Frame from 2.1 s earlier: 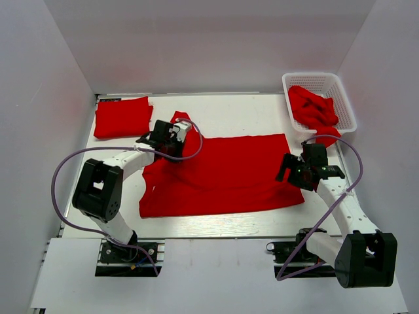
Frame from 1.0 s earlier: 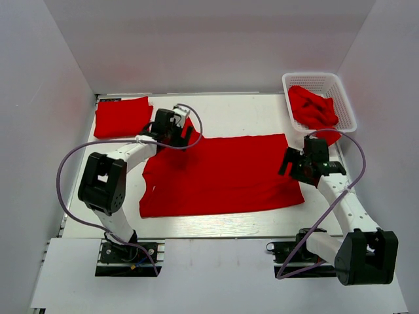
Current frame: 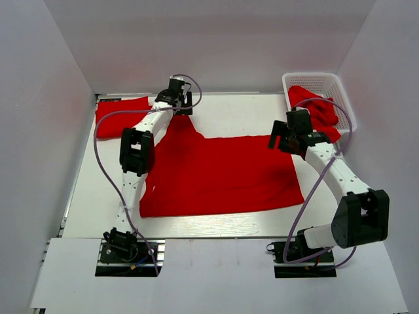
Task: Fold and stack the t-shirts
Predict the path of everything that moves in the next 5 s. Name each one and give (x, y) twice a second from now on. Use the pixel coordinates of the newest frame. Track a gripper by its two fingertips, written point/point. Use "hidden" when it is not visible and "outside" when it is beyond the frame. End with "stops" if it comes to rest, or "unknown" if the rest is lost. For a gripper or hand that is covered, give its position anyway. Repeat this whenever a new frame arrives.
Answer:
robot's left gripper: (169, 113)/(186, 112) (164, 113)/(180, 113) (178, 113)/(178, 113) (179, 116)/(179, 116) (179, 118)/(179, 118) (178, 120)/(178, 120) (177, 121)/(177, 121) (178, 119)/(178, 119) (174, 114)/(174, 114) (172, 128)/(172, 128) (166, 156)/(166, 156)
robot's right gripper: (272, 145)/(292, 150) (268, 146)/(288, 150) (266, 145)/(286, 149) (258, 127)/(276, 134) (261, 125)/(277, 134) (271, 128)/(287, 137) (270, 132)/(283, 140) (276, 136)/(277, 137) (278, 141)/(278, 141) (280, 143)/(280, 143) (281, 147)/(281, 147)

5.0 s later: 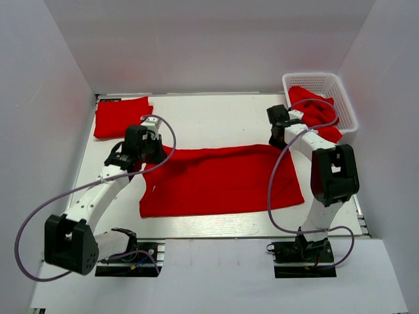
red t-shirt: (220, 181) (220, 182) (221, 184) (221, 186) (221, 186) (221, 186) (221, 186) (221, 185) (223, 163) (221, 152) (220, 156)
robot's left gripper: (166, 155)/(166, 155) (159, 153)/(159, 153) (156, 173)/(156, 173) (161, 195)/(161, 195) (161, 201)/(161, 201) (144, 190)/(165, 182) (162, 174)/(181, 168) (162, 179)/(180, 173) (168, 149)/(185, 144) (203, 108)/(217, 105) (227, 109)/(239, 107)
robot's right gripper: (280, 147)/(280, 147) (281, 144)/(281, 144) (282, 153)/(282, 153) (283, 166)/(283, 166) (281, 171)/(285, 172) (275, 161)/(296, 168) (254, 160)/(272, 164) (267, 162)/(284, 169) (270, 161)/(288, 168) (228, 188)/(244, 186) (214, 220)/(229, 214)

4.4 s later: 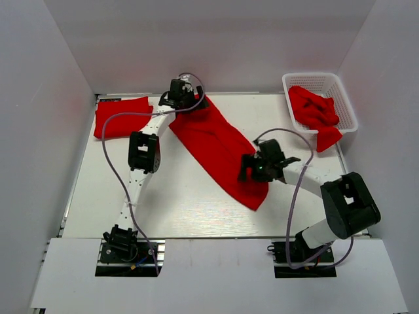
red t-shirt: (221, 151) (220, 155) (219, 159) (218, 161) (218, 161) (219, 154) stops
robot's left gripper: (196, 111)/(210, 107) (227, 110)/(240, 108) (224, 107)/(237, 104) (210, 81)/(227, 79) (161, 145)/(181, 140) (156, 181)/(177, 176) (168, 193)/(188, 191) (179, 201)/(199, 202) (177, 200)/(198, 203) (197, 202)/(197, 202) (193, 209)/(193, 209)
robot's right gripper: (238, 180)/(255, 180) (213, 218)/(227, 212) (221, 221)/(238, 215) (218, 187)/(238, 182) (210, 178)/(229, 174) (208, 167)/(227, 165) (215, 164)/(235, 161) (240, 196)/(260, 196) (238, 203)/(258, 203) (244, 203)/(244, 203) (245, 206)/(245, 206)

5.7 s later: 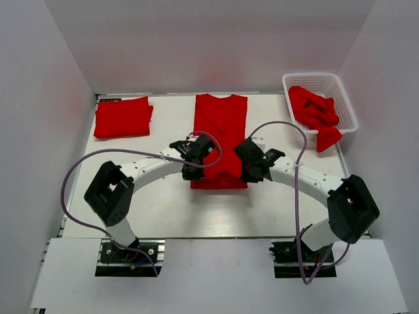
red t-shirt: (220, 143) (220, 136) (220, 134) stops
robot's left gripper: (195, 179)/(195, 179) (194, 154)/(194, 154) (193, 141)/(193, 141) (195, 141)/(195, 141) (184, 135)/(202, 135) (172, 142)/(192, 141) (193, 147)/(210, 148) (199, 152)/(214, 155) (200, 161)/(214, 164) stops
robot's right gripper: (246, 179)/(246, 179) (245, 152)/(245, 152) (243, 140)/(243, 140) (243, 139)/(243, 139) (235, 135)/(253, 135) (234, 140)/(252, 139) (214, 152)/(230, 149) (212, 153)/(228, 151) (210, 147)/(226, 146) (208, 129)/(224, 129) (220, 129)/(236, 119)

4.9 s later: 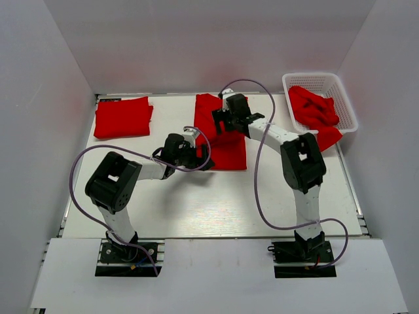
red t-shirt: (219, 133) (219, 133) (219, 133) (218, 132) (217, 132) (217, 132) (217, 132) (217, 132) (217, 132) (217, 142) (217, 153)
robot's left gripper: (200, 162)/(214, 165) (200, 162)/(214, 165) (199, 162)/(214, 166) (199, 162)/(214, 166) (199, 162)/(213, 166) (197, 148)/(213, 149) (178, 163)/(197, 162) (177, 167)/(194, 166) (182, 165)/(193, 164) (192, 163)/(192, 163) (188, 178)/(188, 178)
robot's right gripper: (217, 128)/(233, 122) (225, 149)/(231, 132) (220, 147)/(226, 130) (218, 136)/(227, 121) (220, 123)/(233, 112) (226, 118)/(245, 113) (237, 159)/(256, 160) (236, 165)/(254, 167) (235, 161)/(251, 163) (242, 164)/(242, 164) (246, 177)/(246, 177)

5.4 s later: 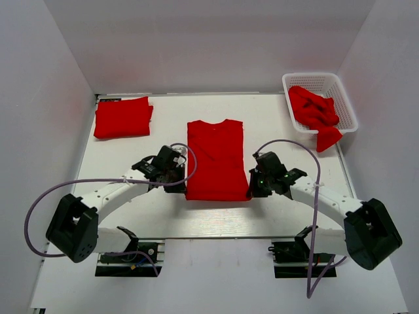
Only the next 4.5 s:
red t-shirt: (217, 162) (217, 148) (216, 142) (215, 136) (215, 127) (217, 128) (220, 149) (222, 160) (226, 161) (228, 163)
robot's left gripper: (186, 191)/(186, 191) (189, 157)/(189, 157) (185, 134)/(185, 134) (184, 122)/(184, 122) (189, 106)/(189, 106) (188, 119)/(188, 119) (184, 153)/(184, 153) (184, 148)/(184, 148) (197, 149)/(197, 149) (200, 163)/(200, 163)
robot's right gripper: (248, 195)/(248, 195) (247, 159)/(247, 159) (245, 134)/(245, 134) (242, 121)/(242, 121) (244, 116)/(244, 116) (246, 131)/(246, 131) (250, 168)/(250, 168) (248, 158)/(248, 158) (257, 169)/(257, 169) (265, 174)/(265, 174)

